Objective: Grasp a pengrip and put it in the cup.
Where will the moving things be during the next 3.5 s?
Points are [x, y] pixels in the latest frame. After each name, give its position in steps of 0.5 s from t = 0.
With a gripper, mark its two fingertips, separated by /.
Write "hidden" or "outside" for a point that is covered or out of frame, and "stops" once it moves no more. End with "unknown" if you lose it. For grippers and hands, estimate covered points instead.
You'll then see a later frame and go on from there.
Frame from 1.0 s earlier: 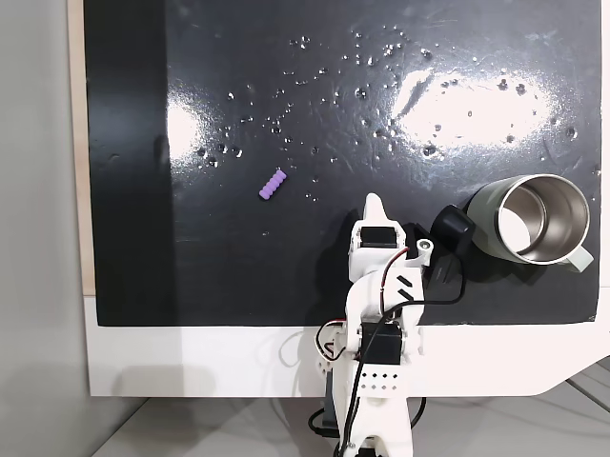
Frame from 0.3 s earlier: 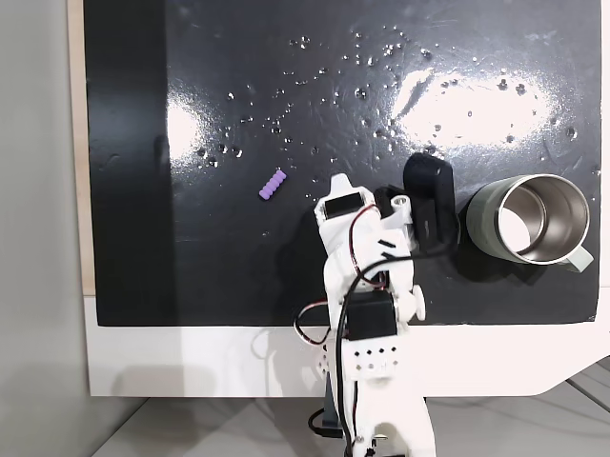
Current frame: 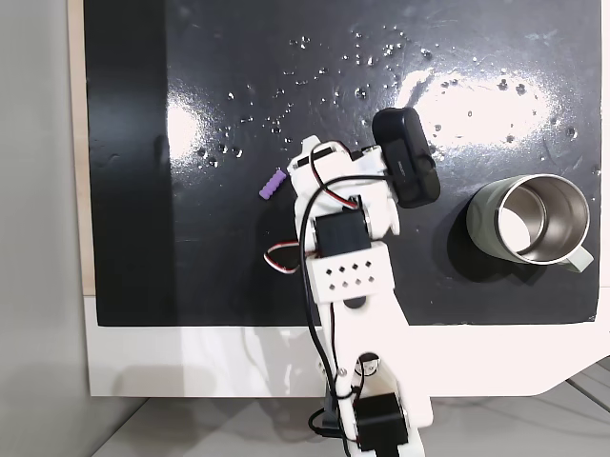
gripper: [326, 172]/[318, 152] [297, 186]/[281, 160] [288, 196]/[271, 173] [282, 195]/[270, 181] [278, 189]/[278, 189] [287, 183]/[287, 182] [411, 171]/[411, 170] [567, 190]/[567, 189]

